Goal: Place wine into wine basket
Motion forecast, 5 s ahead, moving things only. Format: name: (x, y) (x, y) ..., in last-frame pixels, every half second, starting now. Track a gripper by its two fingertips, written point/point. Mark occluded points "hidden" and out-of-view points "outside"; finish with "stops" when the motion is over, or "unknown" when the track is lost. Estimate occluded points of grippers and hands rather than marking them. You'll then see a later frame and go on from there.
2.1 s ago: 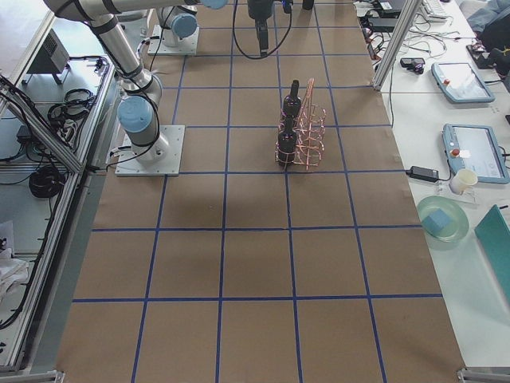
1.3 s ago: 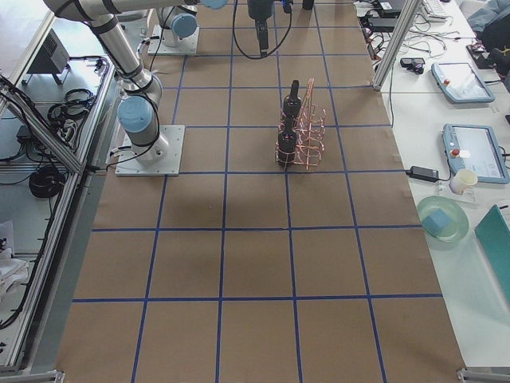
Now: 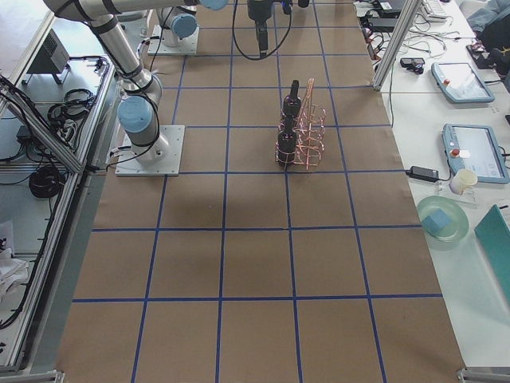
dark wine bottle: (304, 0) (301, 9) (299, 17) (295, 25) (285, 31) (276, 38) (272, 41) stops
robot's left gripper: outside outside outside (304, 1)/(305, 4) (293, 4)/(295, 8) (283, 14)/(284, 17) (281, 17)/(282, 21) (281, 19)/(282, 23) (279, 12)/(281, 22) outside/(286, 1) outside

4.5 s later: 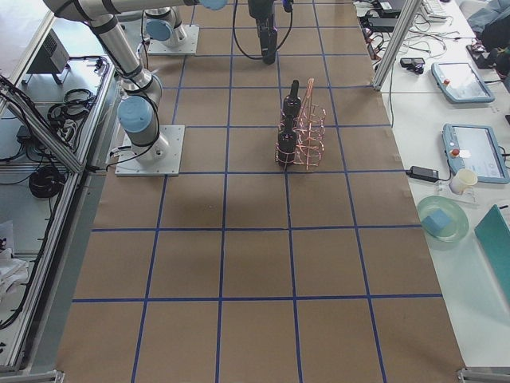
robot's left gripper: outside/(286, 2) outside outside outside stops
robot's right gripper: (262, 39)/(265, 56) (264, 40)/(265, 57) (268, 31)/(267, 48) (273, 11)/(270, 25) (264, 7)/(260, 20) (265, 10)/(261, 23) (268, 12)/(265, 25) (269, 15)/(267, 26) (270, 17)/(269, 26) stops

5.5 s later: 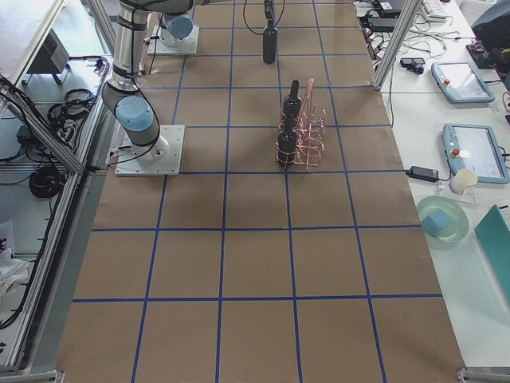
dark wine bottle: (270, 41) (271, 38) (272, 36) (272, 38) (271, 56) (275, 75) (284, 93) (289, 99) (293, 103) (296, 106) (296, 108)
robot's right gripper: (272, 18)/(271, 24) (271, 19)/(271, 24) (274, 11)/(274, 16) (273, 12)/(273, 17) (270, 23)/(271, 28) (279, 50)/(281, 56) (288, 67)/(290, 74) (294, 74)/(295, 81) (300, 79)/(301, 86) (300, 82)/(301, 89) (300, 84)/(300, 91)

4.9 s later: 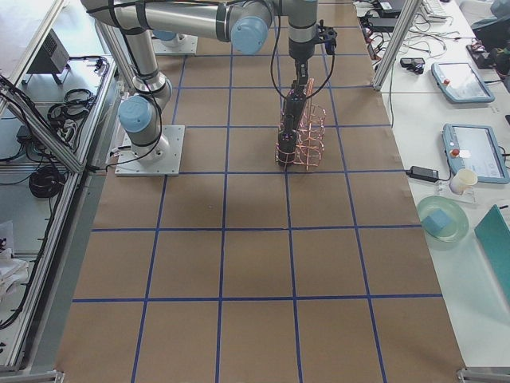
dark wine bottle: (296, 108) (295, 109) (294, 112) (294, 116) (293, 120) (293, 123) stops
robot's right gripper: (300, 83)/(300, 90) (300, 85)/(300, 92) (298, 89)/(299, 96) (299, 92)/(300, 99) (297, 96)/(298, 103) (296, 100)/(297, 106) (296, 103)/(296, 110) (298, 95)/(298, 110) (293, 60)/(289, 78) (277, 39)/(275, 56) (274, 40)/(275, 56)

